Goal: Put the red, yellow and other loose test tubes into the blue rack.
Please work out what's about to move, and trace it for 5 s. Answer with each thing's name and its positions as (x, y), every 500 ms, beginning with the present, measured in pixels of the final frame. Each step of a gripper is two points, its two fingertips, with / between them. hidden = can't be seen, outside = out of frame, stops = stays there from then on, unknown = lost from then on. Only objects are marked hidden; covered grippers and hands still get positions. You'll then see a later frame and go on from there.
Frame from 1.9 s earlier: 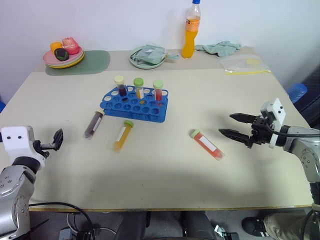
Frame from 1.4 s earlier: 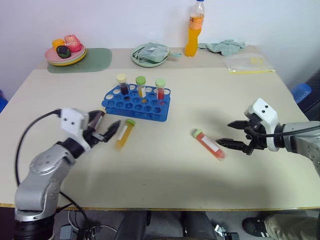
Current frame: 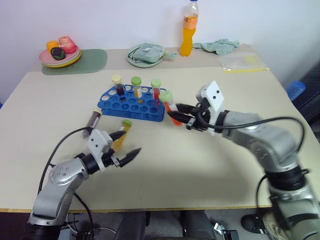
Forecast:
red test tube with green cap: (171, 108) (150, 94) (144, 98) (143, 98) (145, 102) (146, 106) (146, 106) (146, 106) (153, 105) stops
yellow test tube with green cap: (122, 136) (118, 136) (116, 137) (115, 137) (114, 137) (114, 137) (114, 137) (111, 133) (105, 83) (123, 90) (130, 93)
dark purple test tube with cream cap: (92, 124) (88, 125) (86, 125) hidden (85, 127) (85, 127) (85, 127) (85, 127) (93, 124) stops
left gripper: (126, 131)/(142, 148) (107, 118)/(126, 129) (105, 116)/(125, 127) (108, 116)/(127, 126) (110, 117)/(129, 127) (110, 121)/(127, 129) (111, 125)/(124, 131) (108, 126)/(118, 129) (98, 73)/(113, 74) (117, 82)/(128, 82) (125, 85)/(136, 85)
right gripper: (175, 104)/(167, 113) (154, 90)/(144, 94) (148, 93)/(139, 97) (147, 93)/(138, 97) (149, 93)/(137, 99) (155, 100)/(142, 111) (163, 110)/(152, 127) (169, 118)/(160, 140) (165, 120)/(155, 142) (165, 119)/(155, 140) (167, 119)/(155, 139)

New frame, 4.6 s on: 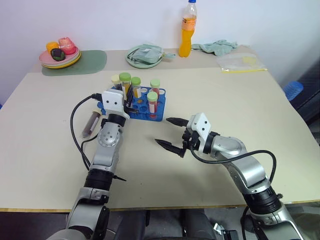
yellow test tube with green cap: (126, 91) (131, 93) (133, 96) (132, 99) (130, 103) (127, 103) (131, 102) (133, 102) (131, 102) stops
dark purple test tube with cream cap: (92, 124) (90, 124) (90, 124) (90, 124) (89, 125) (86, 126) (62, 92) (80, 81) (100, 88) (112, 93) (109, 99)
left gripper: (121, 84)/(131, 84) (126, 86)/(137, 86) (127, 88)/(138, 88) (101, 101)/(114, 103) (75, 114)/(90, 118) (81, 122)/(92, 125) (56, 89)/(69, 89) (73, 76)/(86, 76) (94, 82)/(105, 81) (102, 85)/(116, 84) (82, 85)/(106, 84)

